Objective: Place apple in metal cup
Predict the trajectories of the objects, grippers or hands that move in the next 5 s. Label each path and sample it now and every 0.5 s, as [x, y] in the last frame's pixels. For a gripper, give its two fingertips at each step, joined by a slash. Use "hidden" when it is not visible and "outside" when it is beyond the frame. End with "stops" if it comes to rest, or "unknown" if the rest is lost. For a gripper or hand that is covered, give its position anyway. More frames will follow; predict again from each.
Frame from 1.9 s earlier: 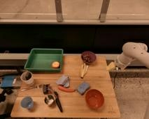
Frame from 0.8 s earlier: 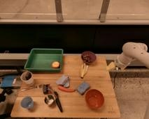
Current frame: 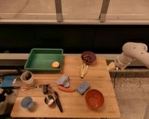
robot's right gripper: [108, 70]/[122, 69] [107, 68]/[120, 67] [96, 65]/[108, 62] [85, 64]/[96, 57] [76, 63]/[87, 53] [68, 63]/[78, 52] [68, 63]/[78, 52] [65, 62]/[74, 51] [57, 60]/[65, 49] [55, 60]/[63, 50] [54, 61]/[62, 51]

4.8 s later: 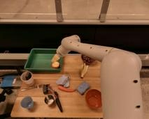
robot's right gripper: [54, 61]/[62, 51] [54, 62]/[61, 52] [53, 65]/[60, 55] [53, 66]/[60, 57] [54, 65]/[61, 57] [54, 66]/[61, 58] [54, 67]/[61, 59] [54, 68]/[61, 60] [56, 67]/[59, 63] [58, 64]/[58, 63] [56, 58]/[56, 58]

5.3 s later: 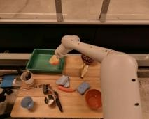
apple: [55, 62] [53, 68] [54, 72] [53, 73] [51, 78] [49, 84] [48, 89] [49, 91] [50, 93] [50, 95] [50, 96]
robot's right gripper: [55, 59]/[55, 59] [52, 65]/[53, 64] [53, 70]/[53, 69] [53, 70]/[54, 69] [50, 75]/[51, 75] [48, 80]/[49, 79] [47, 85]/[47, 84] [47, 88]/[47, 87] [49, 90]/[50, 89] [49, 91]/[50, 90] [48, 92]/[49, 91]

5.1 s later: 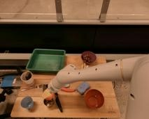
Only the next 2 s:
apple: [50, 96] [49, 96] [48, 98] [47, 99] [47, 99]
robot's right gripper: [48, 92]/[49, 91] [48, 91]/[48, 91] [46, 93]/[47, 92] [43, 98]/[49, 91] [41, 101]/[52, 89]

